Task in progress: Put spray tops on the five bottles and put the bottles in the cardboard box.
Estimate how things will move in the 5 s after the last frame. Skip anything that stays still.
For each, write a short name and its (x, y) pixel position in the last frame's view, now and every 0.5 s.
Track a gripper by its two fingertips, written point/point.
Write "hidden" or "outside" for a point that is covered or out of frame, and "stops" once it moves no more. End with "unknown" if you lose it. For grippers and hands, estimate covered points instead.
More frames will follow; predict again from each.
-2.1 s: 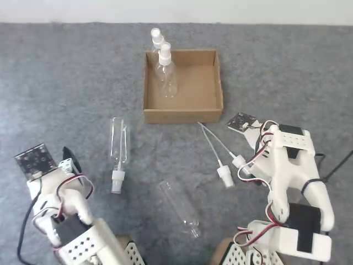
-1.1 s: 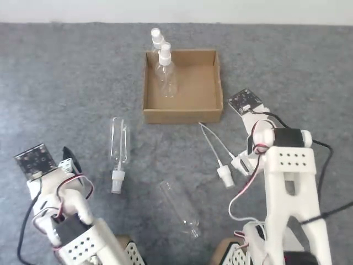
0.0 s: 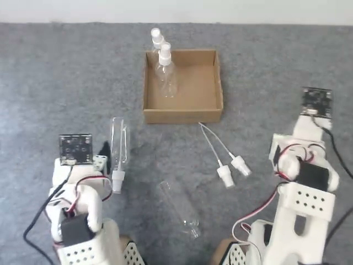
white spray top with tube: (218, 160) (218, 160) (218, 160) (218, 160) (218, 160) (218, 160) (218, 160) (213, 161) (206, 162) (196, 158) (178, 141)
left gripper: (93, 144)/(106, 141) (127, 152)/(143, 154) (162, 160)/(179, 168) (196, 168)/(216, 181) (211, 167)/(230, 178) (211, 163)/(226, 171) (215, 164)/(223, 168) (210, 164)/(217, 167) (203, 163)/(209, 167) (193, 158)/(199, 162) (166, 138)/(173, 141)
right gripper: (280, 156)/(303, 159) (283, 155)/(306, 160) (287, 154)/(309, 162) (290, 153)/(313, 163) stops

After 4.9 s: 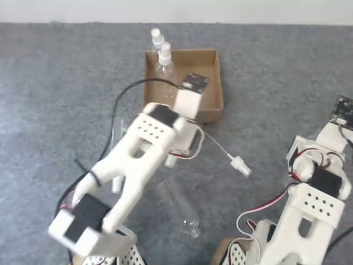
white spray top with tube: (178, 141) hidden hidden (68, 136) (69, 137) (70, 137) (70, 137) (69, 138) (65, 146) (64, 156) (63, 153)
clear plastic bottle: (298, 163) (298, 163) (298, 163) (297, 163) (297, 163) (297, 163) (297, 163) (296, 163) (293, 163) (291, 163) hidden
left gripper: (174, 140)/(181, 144) (135, 130)/(142, 131) (102, 133)/(109, 132) (69, 137)/(76, 133) (51, 139)/(60, 132) (46, 133)/(57, 127) (49, 123)/(61, 119) (54, 123)/(68, 119) (49, 140)/(61, 136) (46, 159)/(59, 155) (57, 147)/(70, 146)
right gripper: (290, 153)/(313, 163) (289, 153)/(312, 163) (289, 154)/(311, 163) (289, 154)/(311, 163) (288, 154)/(311, 163) (288, 154)/(311, 163) (288, 154)/(311, 163) (288, 154)/(310, 163) (284, 153)/(307, 161) (281, 154)/(304, 161) (271, 152)/(295, 158)

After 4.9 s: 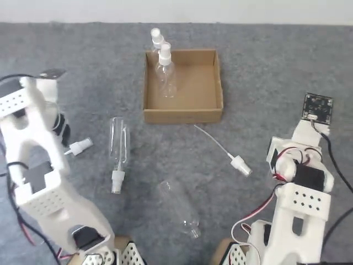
white spray top with tube: (63, 153) (63, 153) (63, 153) (63, 152) (62, 141) (49, 115) hidden hidden (76, 105) (85, 94) (103, 85)
clear plastic bottle: hidden hidden hidden hidden hidden (234, 146) (210, 136) (186, 125) (185, 129) (179, 133) (168, 142)
left gripper: (54, 148)/(67, 146) (68, 141)/(83, 147) (75, 140)/(90, 151) (79, 141)/(87, 151) (72, 129)/(79, 137) (59, 118)/(66, 126) (58, 111)/(68, 116) (58, 105)/(70, 105) (56, 87)/(75, 82) (63, 74)/(82, 65) (77, 65)/(97, 55)
right gripper: (271, 152)/(295, 158) (271, 152)/(295, 158) (271, 152)/(295, 158) (270, 152)/(294, 157) (252, 149)/(276, 149) (218, 131)/(243, 127) (195, 128)/(218, 121) (171, 124)/(194, 115) (170, 129)/(194, 119) (165, 134)/(187, 120) (154, 145)/(174, 128)

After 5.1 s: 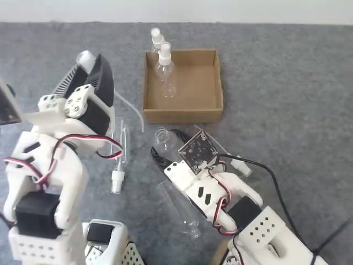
white spray top with tube: (107, 84) (116, 88) (125, 93) (135, 98) (147, 109) (159, 118) (160, 125) (161, 132) (161, 133) (162, 135) (170, 135)
clear plastic bottle: (165, 144) (164, 145) (163, 145) (162, 146) (162, 145) (168, 142) (168, 143) (169, 143) (168, 145) (168, 145) (173, 144)
left gripper: (79, 63)/(100, 54) (90, 67)/(111, 58) (101, 72)/(121, 63) (114, 77)/(133, 70) (130, 88)/(149, 84) (146, 97)/(164, 95) (142, 92)/(165, 92) (139, 87)/(166, 89) (120, 89)/(147, 90) (119, 106)/(144, 105) (105, 111)/(129, 107)
right gripper: (152, 147)/(172, 130) (150, 147)/(170, 130) (149, 148)/(168, 130) (148, 148)/(167, 130) (147, 146)/(167, 127) (152, 145)/(172, 124) (151, 144)/(172, 124) (151, 144)/(172, 124) (153, 145)/(172, 128) (153, 146)/(172, 128) (160, 145)/(181, 128)

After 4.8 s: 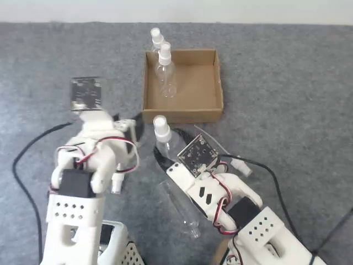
white spray top with tube: (164, 136) (179, 132) (192, 123) (205, 113) (208, 93) (188, 64) (175, 57) (166, 68) (165, 75) (163, 82) (160, 85)
clear plastic bottle: (168, 145) (182, 142) (193, 134) (205, 125) (206, 108) (187, 80) (175, 72) (167, 81) (165, 87) (163, 94) (160, 96)
left gripper: (118, 113)/(142, 112) (87, 107)/(109, 99) (73, 116)/(92, 108) (59, 126)/(75, 117) (68, 138)/(81, 130) (75, 140)/(87, 134) stops
right gripper: (154, 146)/(174, 129) (169, 142)/(191, 126) (179, 130)/(203, 119) (189, 119)/(214, 111) (187, 97)/(218, 90) (169, 72)/(199, 63) (158, 65)/(185, 57) (151, 74)/(175, 64) (150, 78)/(174, 69) (148, 86)/(171, 77) (145, 90)/(167, 80)

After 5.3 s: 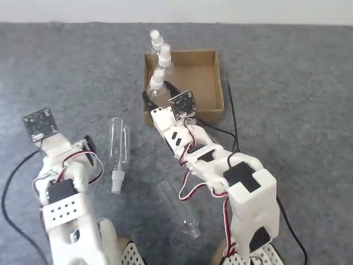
right gripper: (144, 91)/(164, 81) (142, 92)/(163, 82) (143, 93)/(164, 82) (143, 94)/(164, 83) (143, 95)/(166, 83) (144, 98)/(169, 85) (145, 100)/(171, 86) (149, 106)/(174, 93) (154, 113)/(179, 101) (163, 132)/(187, 119) (164, 174)/(183, 157)

